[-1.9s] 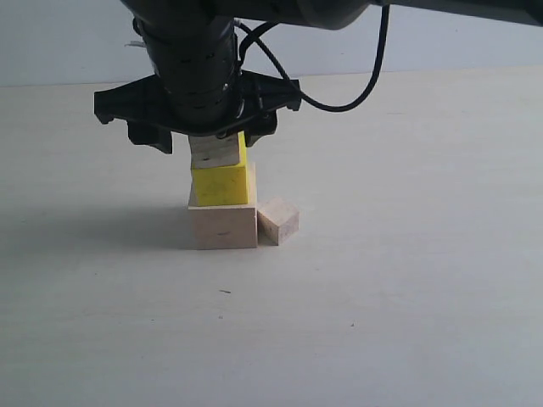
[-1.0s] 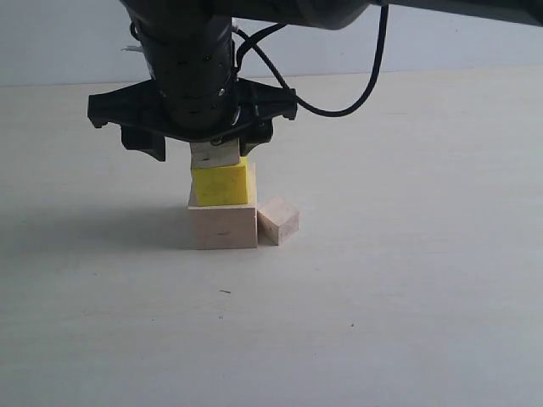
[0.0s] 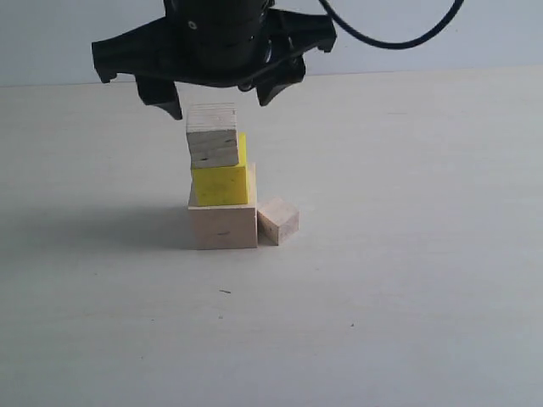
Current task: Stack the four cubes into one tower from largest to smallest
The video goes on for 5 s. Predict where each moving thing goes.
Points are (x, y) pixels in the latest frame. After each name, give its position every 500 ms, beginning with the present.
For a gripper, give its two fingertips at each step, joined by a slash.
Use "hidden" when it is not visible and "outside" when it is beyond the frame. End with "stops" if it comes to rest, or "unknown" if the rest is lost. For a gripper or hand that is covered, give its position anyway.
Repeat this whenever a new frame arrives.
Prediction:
robot's right gripper: (177, 108)/(257, 97) (201, 96)/(202, 95) (395, 114)/(396, 114) (346, 203)/(354, 196) (304, 229)/(334, 193) (294, 223)/(328, 186) (278, 222)/(317, 190) (273, 224)/(312, 194) (271, 224)/(310, 195) (270, 223)/(309, 194) (268, 222)/(308, 195)

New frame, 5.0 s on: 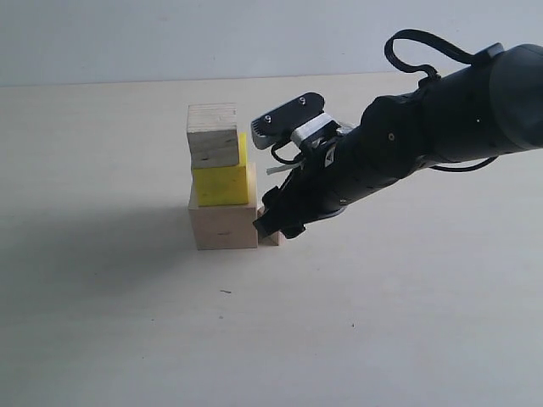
robot's right gripper: (268, 222)/(308, 195) (268, 224)/(309, 197) (271, 233)/(312, 206) (271, 237)/(311, 210) (269, 232)/(309, 205) (268, 231)/(308, 205) (267, 229)/(308, 204) (267, 229)/(307, 204) (267, 229)/(307, 204) (281, 223)/(296, 214) (295, 235)/(298, 232)

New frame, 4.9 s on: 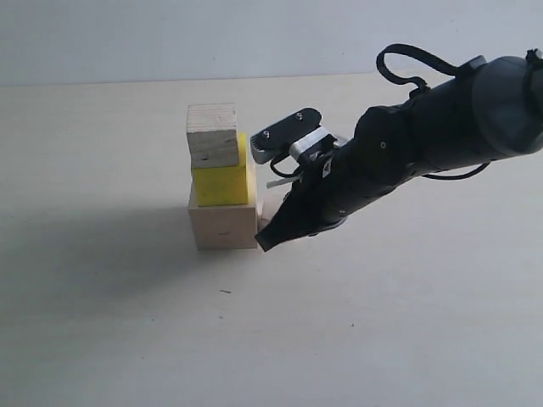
robot's right gripper: (289, 225)/(292, 223) (302, 216)/(304, 213) (307, 251)/(316, 211) (308, 244)/(321, 203) (308, 233)/(322, 160) (321, 203)/(332, 151) (317, 191)/(333, 137) (300, 189)/(332, 128) (312, 216)/(314, 155) (301, 230)/(286, 177) (286, 231)/(276, 183)

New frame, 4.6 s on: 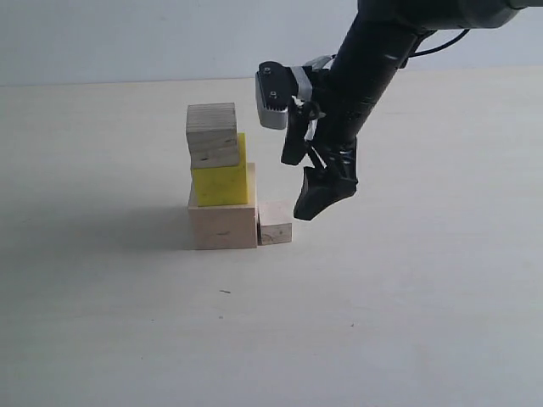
smallest wooden cube: (275, 223) (275, 223) (275, 223) (275, 223) (275, 223) (275, 223) (275, 223) (275, 223) (275, 223) (280, 210) (308, 159)
robot's right gripper: (299, 218)/(287, 167) (285, 231)/(275, 183) (304, 206)/(297, 163) (297, 224)/(289, 182) (296, 231)/(288, 190) (292, 229)/(291, 192) (287, 226)/(287, 190) (284, 230)/(285, 194) (281, 241)/(281, 206) (284, 238)/(283, 218) (319, 235)/(319, 215)

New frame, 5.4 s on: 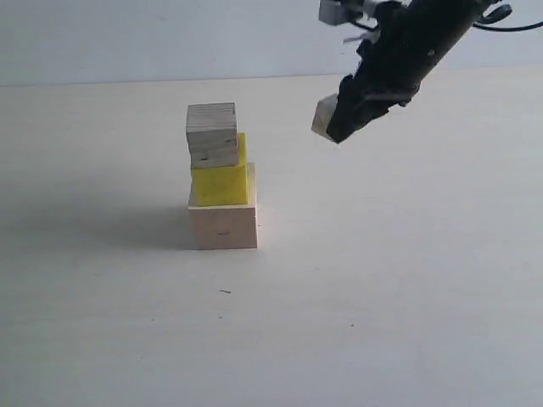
smallest wooden cube: (331, 118) (271, 56) (232, 88) (218, 85) (214, 86) (213, 91) (213, 95) (213, 99) (212, 99) (212, 100) (210, 104)
robot's right gripper: (331, 135)/(350, 124) (259, 75)/(294, 63) (204, 104)/(251, 96) (191, 98)/(239, 96) (185, 99)/(235, 98) (183, 118)/(230, 116) (185, 110)/(232, 107) (186, 112)/(233, 108) (186, 112)/(233, 108) (186, 114)/(233, 110) (183, 119)/(229, 114)

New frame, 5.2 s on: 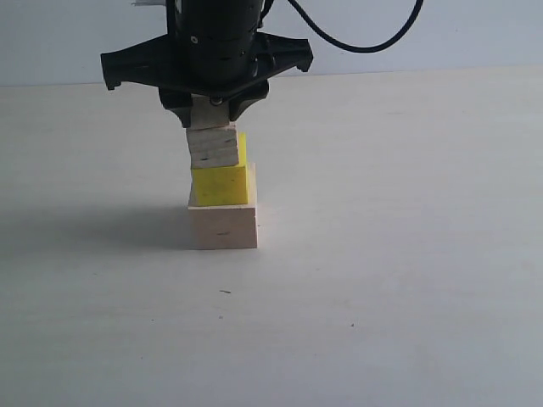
robot's right gripper: (184, 118)/(230, 114) (186, 116)/(233, 111) (186, 116)/(233, 112) (185, 116)/(233, 112) (179, 116)/(240, 110) (173, 120)/(235, 116) (170, 122)/(233, 119) (170, 124)/(233, 120) (171, 116)/(235, 113) (173, 122)/(238, 119) (169, 121)/(234, 117)

